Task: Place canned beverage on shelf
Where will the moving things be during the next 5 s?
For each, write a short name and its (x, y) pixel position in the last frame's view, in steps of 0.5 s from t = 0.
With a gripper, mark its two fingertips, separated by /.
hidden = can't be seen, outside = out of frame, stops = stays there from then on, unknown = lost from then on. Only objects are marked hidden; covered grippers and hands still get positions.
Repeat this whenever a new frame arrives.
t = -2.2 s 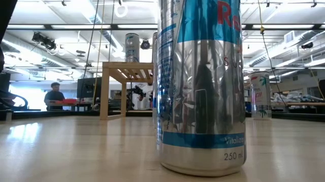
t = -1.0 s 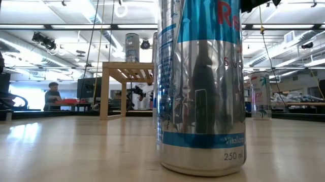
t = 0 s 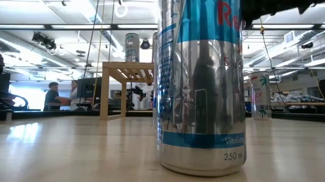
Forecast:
robot's right gripper: (224, 9)/(222, 19) (223, 21)/(220, 30) (219, 34)/(219, 40) (213, 42)/(213, 48) (213, 45)/(213, 51) (213, 43)/(214, 50) (216, 35)/(218, 43) (216, 36)/(216, 45) (216, 36)/(216, 44) (214, 37)/(212, 44) (214, 38)/(211, 46)

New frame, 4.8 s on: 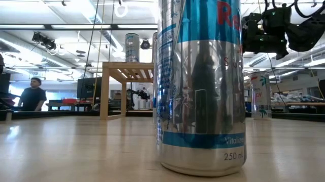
robot's right gripper: (214, 38)/(211, 45) (214, 39)/(211, 47) (217, 32)/(214, 41) (226, 17)/(218, 30) (225, 22)/(219, 34) (220, 34)/(218, 44) (226, 28)/(225, 39) (228, 9)/(227, 22) (220, 11)/(225, 25) (215, 20)/(222, 33) (213, 27)/(221, 37)

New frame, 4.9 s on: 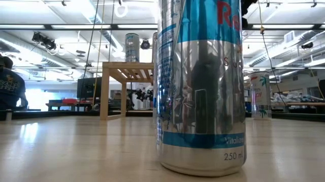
robot's right gripper: (213, 25)/(221, 36) (214, 31)/(222, 40) (218, 34)/(221, 41) (220, 31)/(217, 38) (224, 31)/(219, 38) (225, 30)/(219, 38) (225, 30)/(218, 38) (221, 34)/(217, 40) (223, 34)/(218, 40) (222, 33)/(217, 40) (220, 22)/(217, 31)

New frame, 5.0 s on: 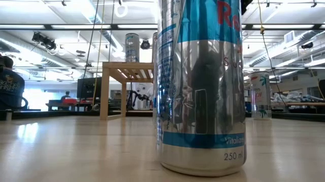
robot's right gripper: (220, 22)/(217, 31) (215, 23)/(222, 34) (214, 28)/(222, 37) (217, 33)/(222, 40) (219, 31)/(218, 38) (221, 30)/(217, 38) (219, 30)/(215, 38) (217, 29)/(213, 36) (223, 16)/(219, 26) (244, 15)/(240, 30) (248, 8)/(248, 22)

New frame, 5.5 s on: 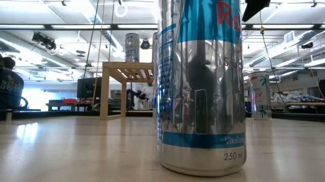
robot's left gripper: outside (125, 3)/outside (133, 15)/outside outside outside outside outside outside outside outside outside
robot's right gripper: (247, 5)/(245, 22) outside/(241, 18) outside/(232, 8) outside/(225, 24) outside/(216, 17) outside/(217, 25) outside outside outside outside outside

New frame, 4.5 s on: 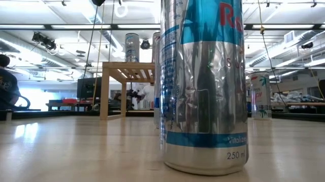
silver and blue Red Bull can: (204, 78) (202, 77) (205, 77) (205, 77) (205, 77) (202, 77) (197, 76) (190, 70) (174, 42) (170, 11) (176, 17)
white Celsius Arctic Vibe can: (171, 82) (171, 82) (171, 82) (171, 82) (171, 82) (171, 82) (171, 82) (171, 82) (171, 82) (172, 86) (181, 106)
robot's left gripper: outside outside outside outside outside outside outside outside outside (135, 1)/outside (140, 16)/outside
robot's right gripper: outside outside outside outside/(175, 20) outside/(179, 20) outside/(172, 34) outside/(172, 43) (178, 8)/(164, 46) outside/(159, 17) outside/(174, 2) (173, 3)/(180, 16)

